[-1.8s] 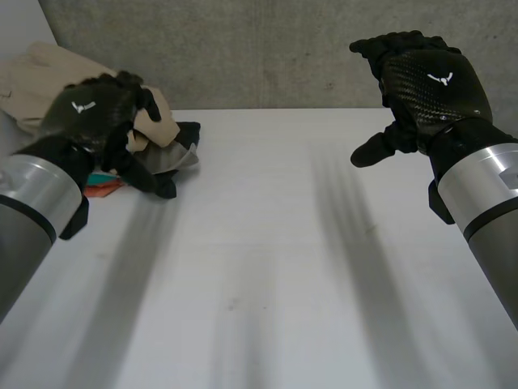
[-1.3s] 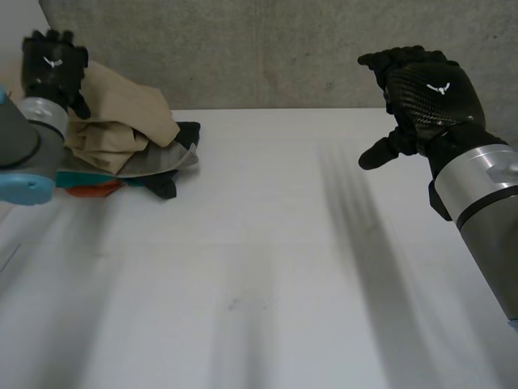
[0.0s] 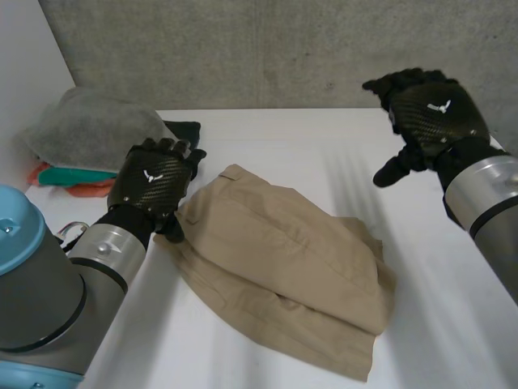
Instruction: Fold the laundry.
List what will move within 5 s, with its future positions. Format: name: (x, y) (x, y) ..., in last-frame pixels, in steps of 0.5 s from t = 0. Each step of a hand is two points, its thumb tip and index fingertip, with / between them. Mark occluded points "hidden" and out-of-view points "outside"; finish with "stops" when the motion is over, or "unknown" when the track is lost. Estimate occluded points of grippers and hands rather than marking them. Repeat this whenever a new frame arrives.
khaki shorts: (283, 267) (271, 247) (234, 176) (278, 217) (274, 214) (263, 207) (223, 182) (211, 180) (244, 216) (251, 222) (254, 213)
left robot hand: (177, 238)/(202, 153) (194, 203)/(213, 155) (225, 73)/(244, 40) (338, 252)/(386, 157) (248, 257)/(273, 177) (167, 236)/(174, 174) (121, 114)/(134, 78) (113, 78)/(121, 41) (162, 172)/(150, 92) (150, 323)/(174, 246) (153, 295)/(171, 252)
right robot hand: (377, 181)/(365, 85) (366, 241)/(343, 157) (396, 212)/(381, 128) (435, 190)/(427, 111) (342, 202)/(326, 135) (281, 191)/(260, 137) (348, 84)/(335, 54) (381, 58)/(369, 26) (363, 151)/(342, 81) (353, 259)/(331, 208) (366, 239)/(348, 207)

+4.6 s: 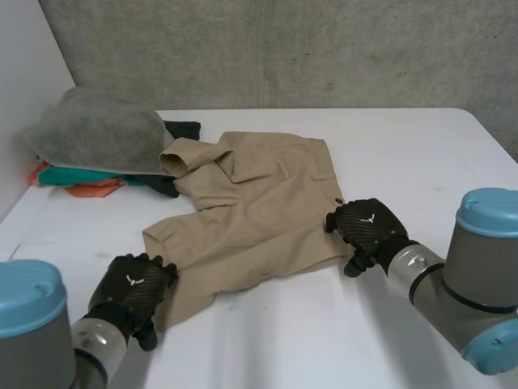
khaki shorts: (251, 221) (255, 211) (267, 178) (280, 145) (286, 182) (282, 268) (278, 271) (276, 270) (274, 268) (274, 261) (285, 280)
left robot hand: (149, 346)/(173, 270) (154, 282)/(170, 247) (163, 224)/(177, 194) (172, 166)/(184, 141) (173, 223)/(186, 199) (172, 319)/(197, 278) (179, 248)/(206, 199) (166, 232)/(183, 200) (146, 301)/(176, 228) (178, 371)/(199, 328) (189, 380)/(209, 347)
right robot hand: (350, 271)/(329, 226) (371, 231)/(353, 203) (372, 183)/(358, 154) (373, 136)/(363, 106) (386, 187)/(372, 161) (401, 304)/(377, 280) (396, 297)/(367, 267) (392, 290)/(364, 260) (377, 268)/(357, 242) (377, 250)/(364, 229) (406, 304)/(382, 279)

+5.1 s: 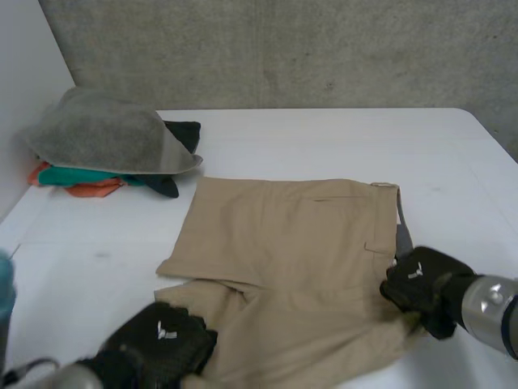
khaki shorts: (287, 285) (287, 235) (299, 218) (317, 222) (336, 226) (342, 226) (331, 225) (305, 230) (295, 239) stops
left robot hand: (190, 381)/(210, 348) (205, 227)/(219, 166) (206, 174)/(217, 97) (198, 188)/(209, 106) (190, 202)/(201, 114) (199, 220)/(211, 133) (201, 230)/(213, 141) (191, 213)/(200, 122) (225, 219)/(239, 138) (265, 242)/(287, 171) (258, 240)/(301, 147)
right robot hand: (413, 318)/(386, 292) (387, 203)/(372, 145) (357, 173)/(338, 101) (325, 198)/(291, 127) (294, 223)/(244, 152) (384, 233)/(352, 186) (411, 217)/(391, 188) (322, 190)/(293, 137) (310, 211)/(278, 131) (350, 224)/(327, 155) (355, 233)/(337, 160)

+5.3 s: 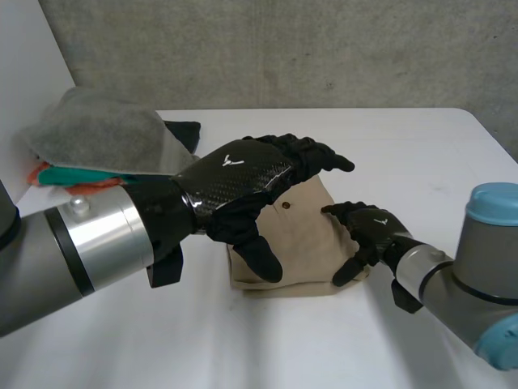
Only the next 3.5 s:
khaki shorts: (293, 239) (361, 193) (420, 171) (474, 165) (478, 167) stops
gray towel: (107, 136) (107, 136) (107, 136) (107, 136) (107, 136) (93, 85) (189, 134) (303, 263)
left robot hand: (275, 277)/(351, 167) (273, 235)/(331, 122) (275, 215)/(324, 101) (280, 209)/(325, 96) (112, 147)/(122, 79) (81, 39)/(85, 12) outside (200, 238)/(217, 152)
right robot hand: (337, 281)/(324, 210) (400, 193)/(393, 161) (459, 163)/(456, 144) (515, 172)/(516, 148) (357, 213)/(326, 139) (375, 236)/(345, 165) (386, 241)/(362, 166) (388, 265)/(366, 188)

